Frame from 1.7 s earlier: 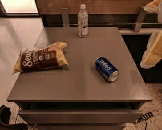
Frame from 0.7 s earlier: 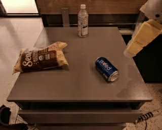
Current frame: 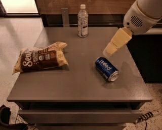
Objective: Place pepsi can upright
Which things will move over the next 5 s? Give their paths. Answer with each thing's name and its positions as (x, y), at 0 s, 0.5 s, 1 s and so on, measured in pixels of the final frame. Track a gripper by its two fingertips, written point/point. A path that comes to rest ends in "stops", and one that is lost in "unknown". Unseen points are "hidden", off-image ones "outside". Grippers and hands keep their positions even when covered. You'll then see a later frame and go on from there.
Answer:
blue Pepsi can: (107, 69) (107, 69) (107, 69) (107, 69) (107, 69) (107, 69) (107, 69) (107, 69) (109, 67) stops
robot gripper with yellow fingers: (106, 55)/(129, 28) (104, 57)/(131, 35) (104, 61)/(132, 42) (103, 65)/(132, 48) (97, 68)/(129, 52) (93, 69)/(124, 54) (95, 71)/(125, 58) (99, 72)/(124, 61) (105, 70)/(118, 62) stops

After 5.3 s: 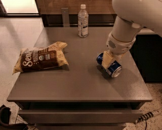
blue Pepsi can: (109, 65) (107, 60) (106, 59) (104, 60) (105, 59) (107, 57) (108, 56) (109, 60) (109, 62) (108, 64) (108, 65)
robot gripper with yellow fingers: (105, 68)/(117, 61) (103, 64)/(115, 56) (103, 62)/(112, 54) (103, 63)/(109, 54) (105, 63)/(109, 52) (109, 62)/(111, 50) (111, 63)/(112, 50) (111, 67)/(113, 54) (111, 70)/(113, 57) (110, 71)/(112, 60) (110, 72)/(113, 61)

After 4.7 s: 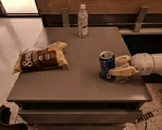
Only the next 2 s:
blue Pepsi can: (107, 65) (109, 65) (111, 65) (110, 65) (109, 64)
robot gripper with yellow fingers: (110, 72)/(112, 60) (111, 72)/(114, 61) (112, 73)/(115, 62) (111, 72)/(115, 62) (110, 72)/(114, 62)

